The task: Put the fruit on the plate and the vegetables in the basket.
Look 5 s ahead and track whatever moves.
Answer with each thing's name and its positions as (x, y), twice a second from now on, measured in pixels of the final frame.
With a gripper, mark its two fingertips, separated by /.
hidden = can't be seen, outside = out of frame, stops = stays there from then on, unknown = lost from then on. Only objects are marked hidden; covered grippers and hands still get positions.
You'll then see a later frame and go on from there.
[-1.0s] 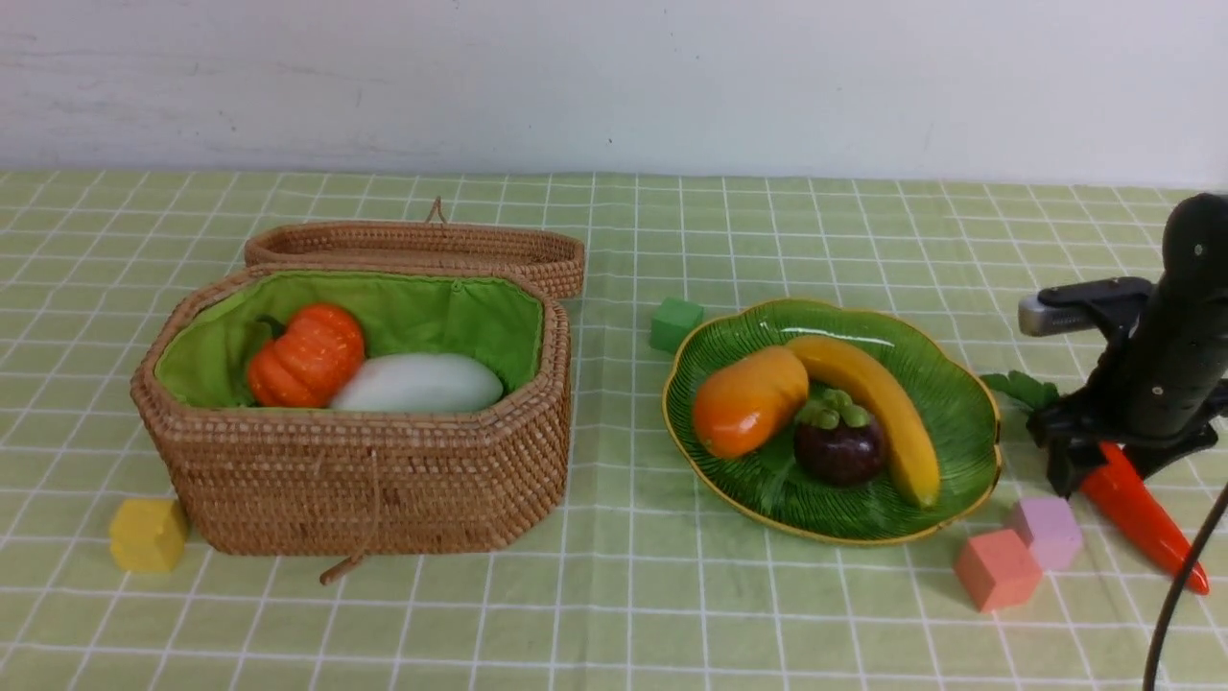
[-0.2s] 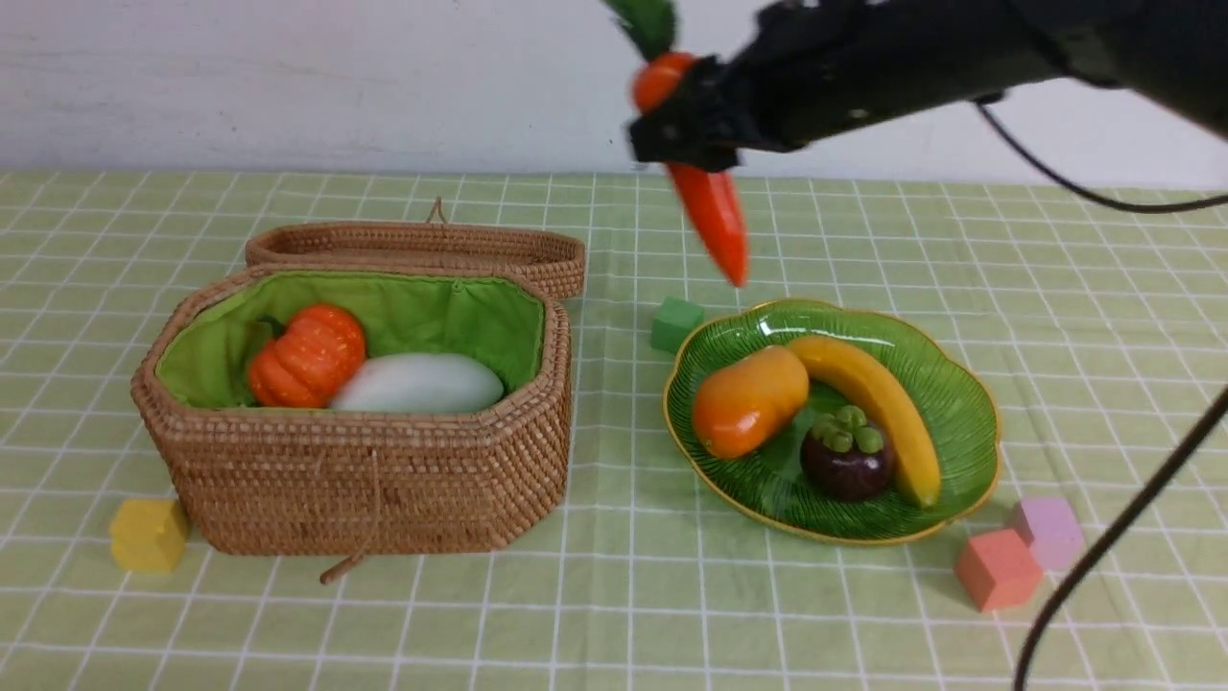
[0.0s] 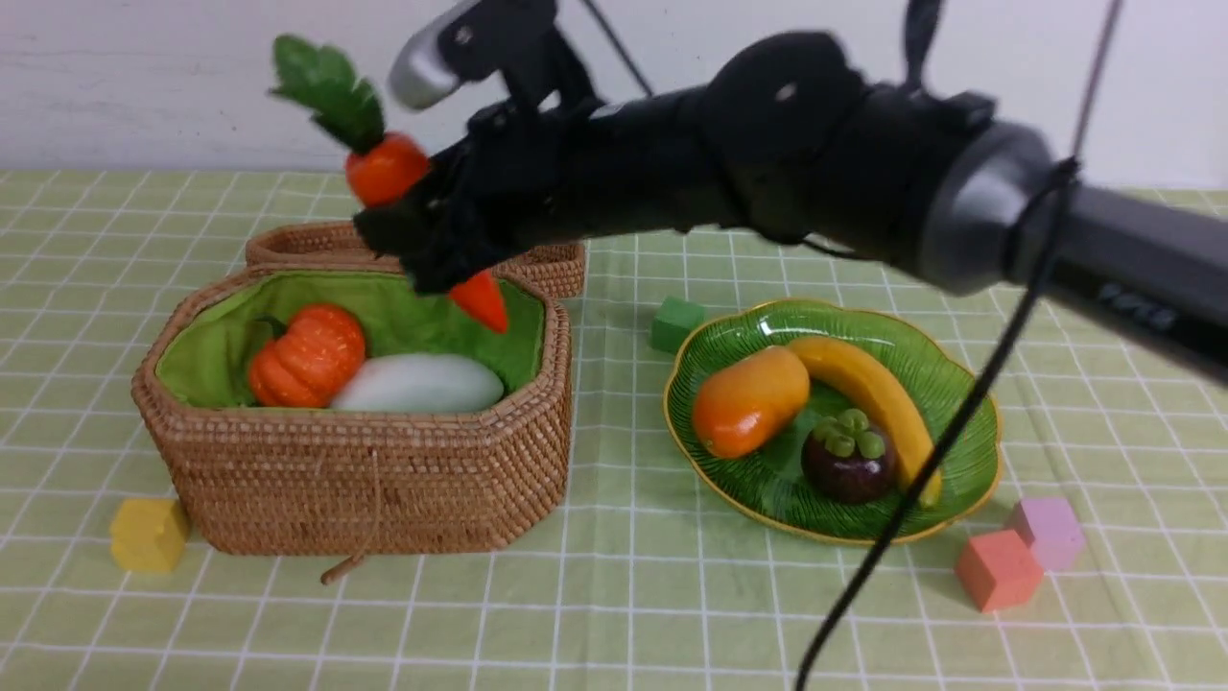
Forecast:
orange carrot with green leaves: (393, 178) (361, 207) (361, 395) stops
robot's right gripper: (369, 227)/(410, 187) (335, 253)/(381, 213) (382, 331)/(432, 267) (1048, 187)/(1049, 186) outside outside outside outside outside outside outside

